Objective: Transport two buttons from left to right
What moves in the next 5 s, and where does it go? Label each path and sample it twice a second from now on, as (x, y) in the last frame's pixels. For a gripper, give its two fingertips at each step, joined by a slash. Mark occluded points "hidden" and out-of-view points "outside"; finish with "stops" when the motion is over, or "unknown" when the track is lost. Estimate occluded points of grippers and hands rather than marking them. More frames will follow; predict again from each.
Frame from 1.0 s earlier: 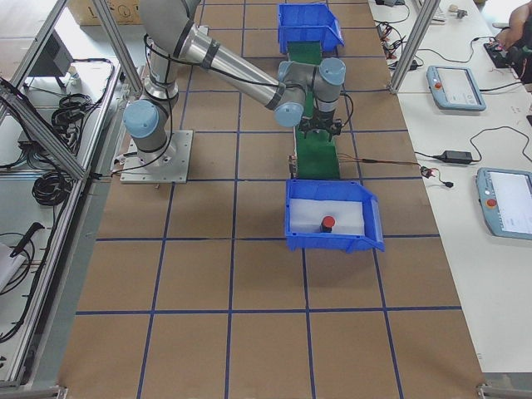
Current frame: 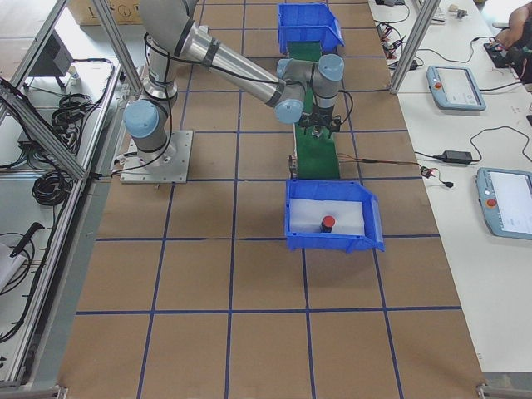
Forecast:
yellow push button: (318, 130) (318, 131) (318, 133) (325, 140) (335, 150) (338, 163) (329, 185) (320, 206) stops
robot gripper: (304, 135)/(329, 137) (305, 135)/(329, 138) (305, 135)/(329, 138) (315, 143)/(334, 146) (327, 154)/(341, 155) (332, 168)/(343, 169) (323, 189)/(334, 190) (314, 211)/(325, 211) (310, 202)/(328, 203) (307, 187)/(334, 189) (308, 145)/(338, 151)

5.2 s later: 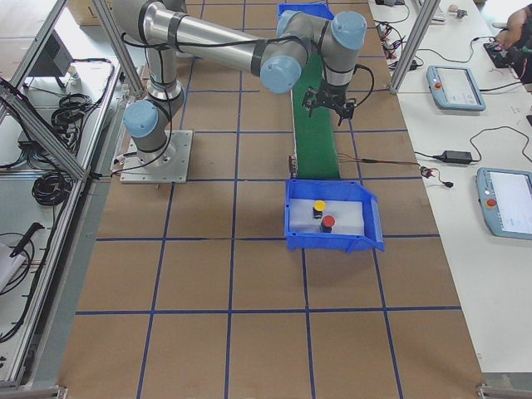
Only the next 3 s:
robot gripper: (310, 116)/(339, 126) (306, 85)/(329, 97) (301, 62)/(317, 76) (297, 56)/(302, 71) (295, 52)/(295, 68) stops

